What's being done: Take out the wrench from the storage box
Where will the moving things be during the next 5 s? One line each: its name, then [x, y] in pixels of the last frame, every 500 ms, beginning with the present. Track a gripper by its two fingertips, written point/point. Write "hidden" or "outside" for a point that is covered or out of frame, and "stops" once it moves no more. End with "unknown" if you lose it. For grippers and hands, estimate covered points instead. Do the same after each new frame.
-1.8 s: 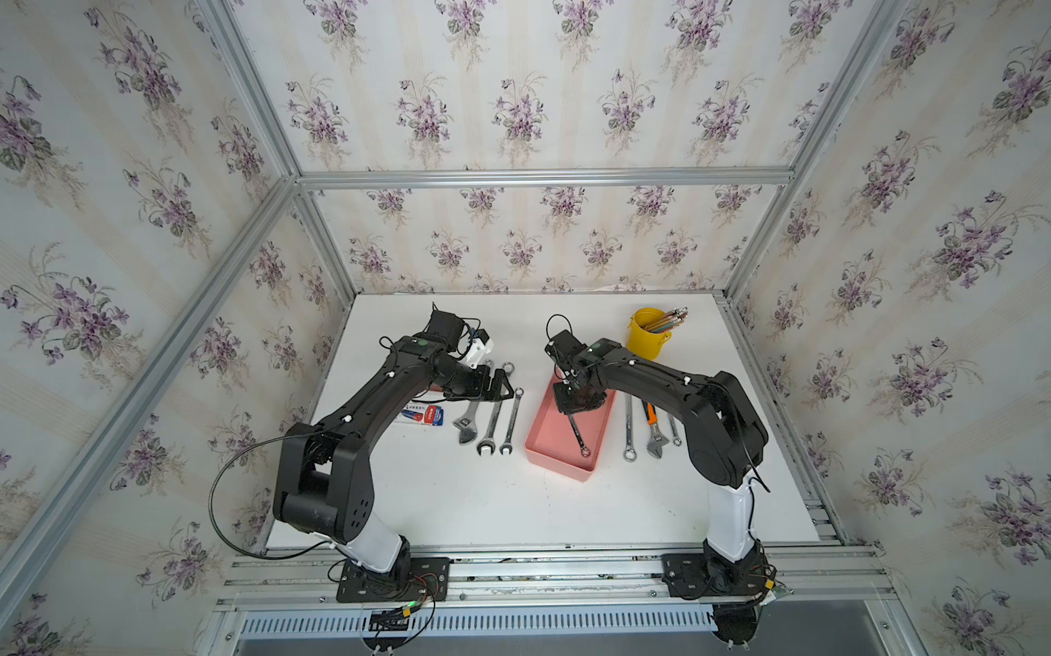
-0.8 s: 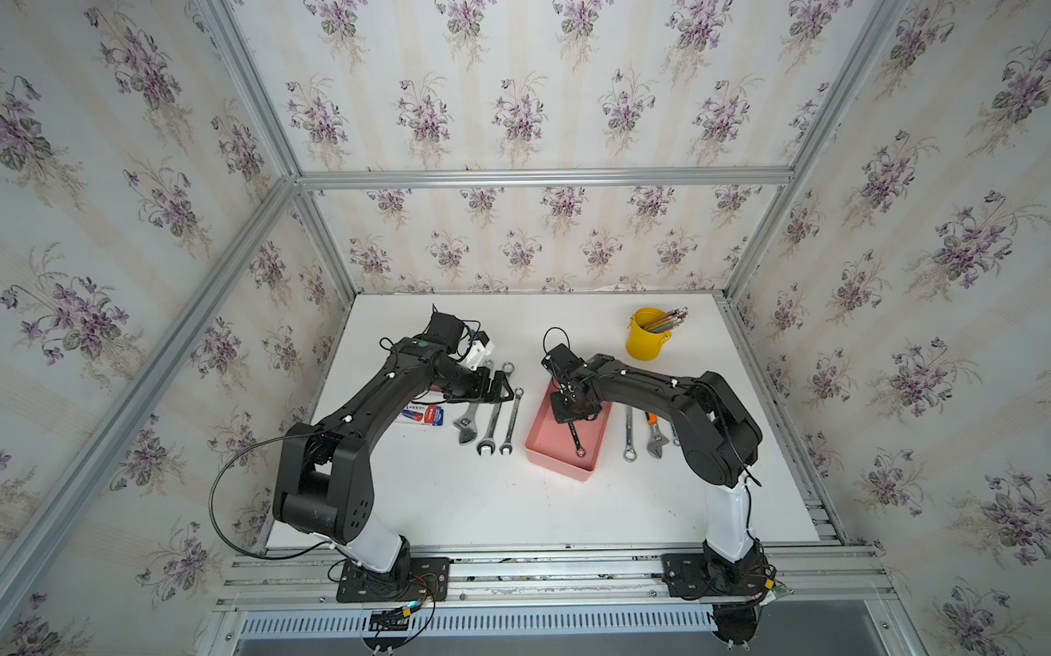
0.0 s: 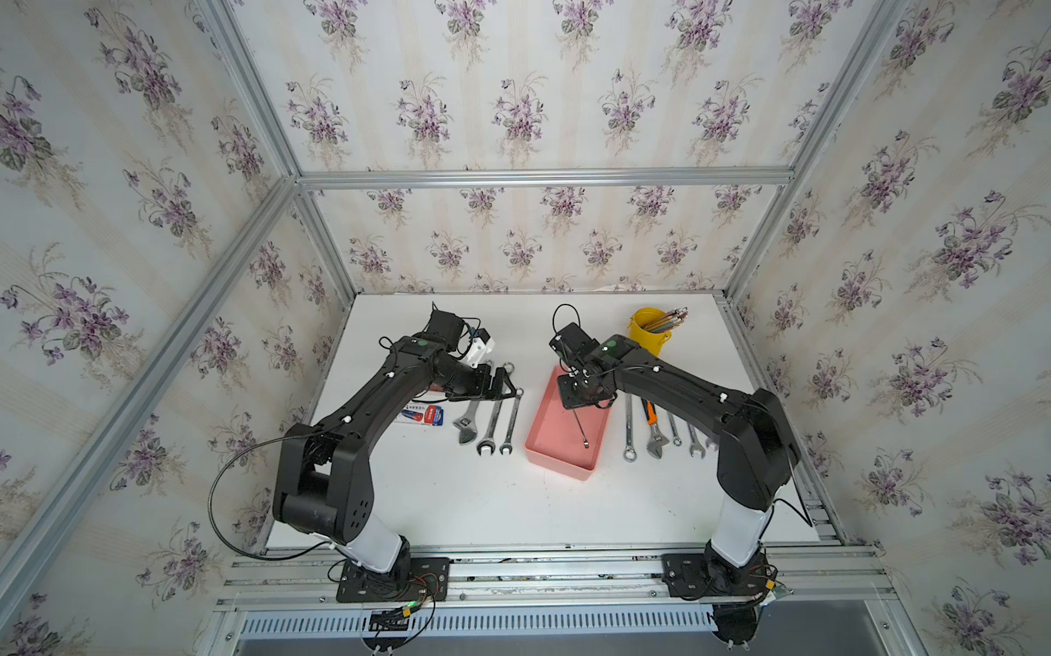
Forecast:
robot's right gripper: [574, 399]/[577, 398] [607, 400]/[609, 400] [573, 418]/[587, 417] [575, 428]/[584, 428] [566, 419]/[569, 418] [565, 413]/[573, 412] [572, 430]/[583, 428] [572, 430]/[575, 429] [566, 411]/[568, 411] [564, 431]/[576, 430] [567, 427]/[578, 427]

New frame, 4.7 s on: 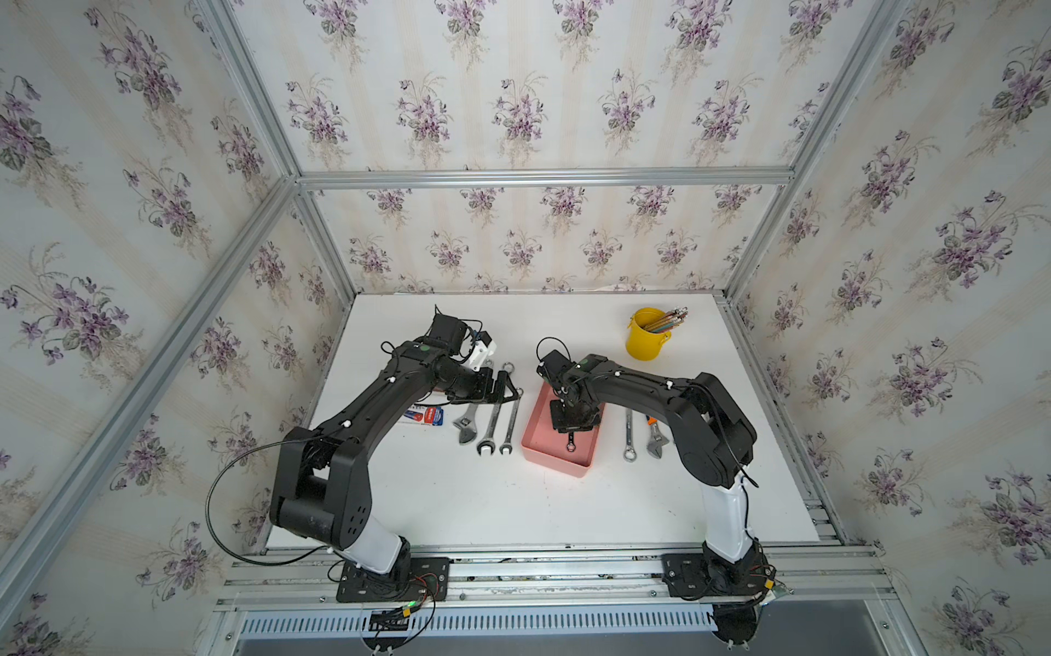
small silver wrench: [571, 420] [571, 420] [571, 420] [575, 417] [576, 415] [571, 413] [568, 399] [631, 408] [621, 415] [609, 415] [608, 415]
robot's left gripper: [484, 397]/[516, 397] [484, 398]/[516, 397] [483, 399]/[515, 397] [484, 395]/[516, 393] [484, 395]/[516, 394] [484, 397]/[516, 395] [484, 395]/[516, 394] [485, 392]/[517, 390] [483, 392]/[515, 391] [482, 394]/[514, 393] [465, 385]/[499, 384]
robot's right gripper: [564, 431]/[577, 430] [568, 426]/[576, 427] [569, 424]/[574, 424] [572, 412]/[575, 412] [573, 416]/[581, 417] [572, 419]/[573, 419] [565, 396]/[569, 396] [628, 406]/[632, 406] [616, 414]/[620, 414] [604, 413]/[612, 414] [635, 378]/[647, 381]

